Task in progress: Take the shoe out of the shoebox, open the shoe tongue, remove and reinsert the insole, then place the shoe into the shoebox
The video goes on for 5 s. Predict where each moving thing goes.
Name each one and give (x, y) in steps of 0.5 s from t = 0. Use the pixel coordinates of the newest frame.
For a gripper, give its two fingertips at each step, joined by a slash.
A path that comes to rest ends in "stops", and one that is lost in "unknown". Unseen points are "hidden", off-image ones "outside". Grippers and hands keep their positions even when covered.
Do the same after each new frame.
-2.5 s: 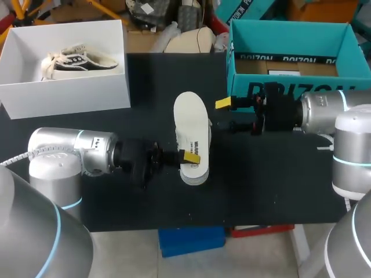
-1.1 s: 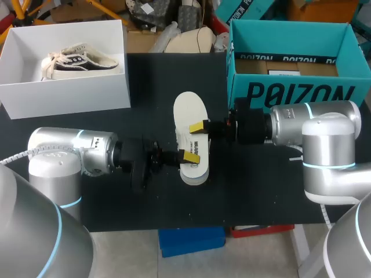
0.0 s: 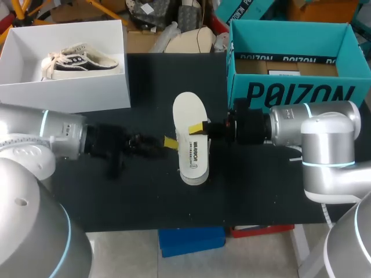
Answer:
robot's left gripper: (178, 148)/(170, 156) (178, 124)/(164, 130) (188, 117)/(166, 118) (197, 114)/(171, 120) (208, 113)/(174, 118) (213, 118)/(175, 122) (215, 133)/(176, 136) (217, 140)/(181, 143) (219, 143)/(183, 146) (216, 132)/(180, 135) (209, 110)/(175, 114)

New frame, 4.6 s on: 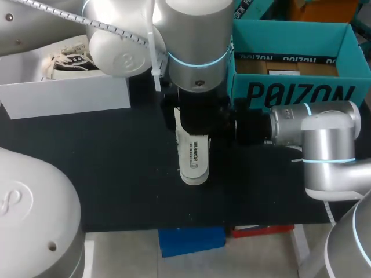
robot's left gripper: (215, 128)/(179, 131) (208, 107)/(174, 110) (205, 91)/(172, 95) (206, 89)/(174, 92) (206, 111)/(171, 114) (207, 142)/(170, 146) (193, 146)/(156, 151) (189, 146)/(154, 152) (178, 146)/(145, 154) (166, 153)/(138, 163) (153, 155)/(132, 168)

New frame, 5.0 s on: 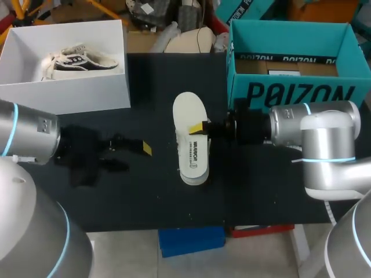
white insole: (191, 135) (191, 135) (191, 135) (191, 135) (191, 135) (191, 135) (191, 135) (191, 134) (189, 136) (178, 152) (168, 161)
robot's left gripper: (153, 155)/(132, 168) (142, 152)/(134, 167) (144, 155)/(137, 169) (146, 154)/(145, 169) (165, 150)/(164, 164) (179, 144)/(177, 155) (189, 142)/(188, 148) (195, 140)/(194, 143) (197, 140)/(196, 141) (183, 156)/(182, 158) (170, 169)/(169, 170)
robot's right gripper: (188, 132)/(188, 133) (188, 132)/(188, 133) (188, 132)/(188, 133) (188, 132)/(188, 133) (188, 132)/(188, 133) (188, 132)/(188, 133) (188, 132)/(188, 133) (188, 132)/(188, 133) (190, 127)/(190, 131) (210, 129)/(215, 145) (231, 136)/(239, 152)

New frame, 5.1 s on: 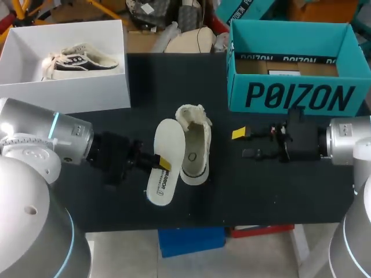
white insole: (166, 162) (160, 169) (167, 171) (173, 174) (180, 173) (188, 165) (194, 159) (195, 157) (196, 156) (196, 153) (196, 149)
robot's left gripper: (170, 168)/(169, 170) (165, 173)/(164, 175) (161, 183)/(160, 185) (168, 183)/(167, 185) (183, 178)/(181, 180) (192, 167)/(190, 168) (198, 159)/(196, 160) (199, 159)/(191, 165) (194, 165)/(188, 170) (191, 164)/(189, 165) (193, 155)/(192, 156)
robot's right gripper: (232, 136)/(241, 152) (240, 136)/(252, 151) (255, 145)/(270, 161) (263, 147)/(278, 163) stops

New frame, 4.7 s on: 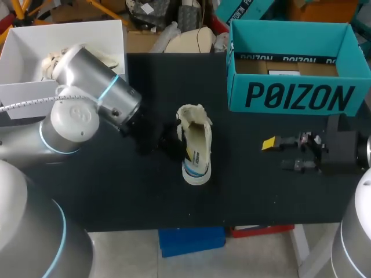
robot's left gripper: (192, 160)/(190, 161) (194, 153)/(193, 154) (193, 155)/(192, 156) (192, 156)/(191, 157) (192, 162)/(191, 163) (200, 146)/(182, 155) (188, 152)/(182, 153) (183, 163)/(183, 163) (185, 169)/(185, 169) (195, 165)/(195, 165) (191, 124)/(191, 124)

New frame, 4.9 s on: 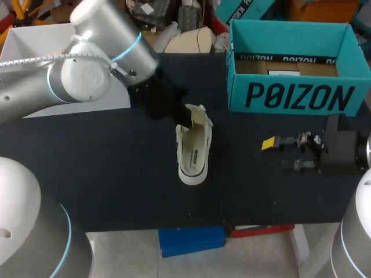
robot's left gripper: (193, 132)/(193, 132) (182, 101)/(182, 101) (189, 93)/(189, 93) (198, 95)/(198, 95) (202, 100)/(202, 100) (197, 118)/(197, 118) (194, 127)/(194, 127) (194, 132)/(194, 132) (202, 130)/(202, 130) (193, 120)/(193, 120) (182, 122)/(182, 122)

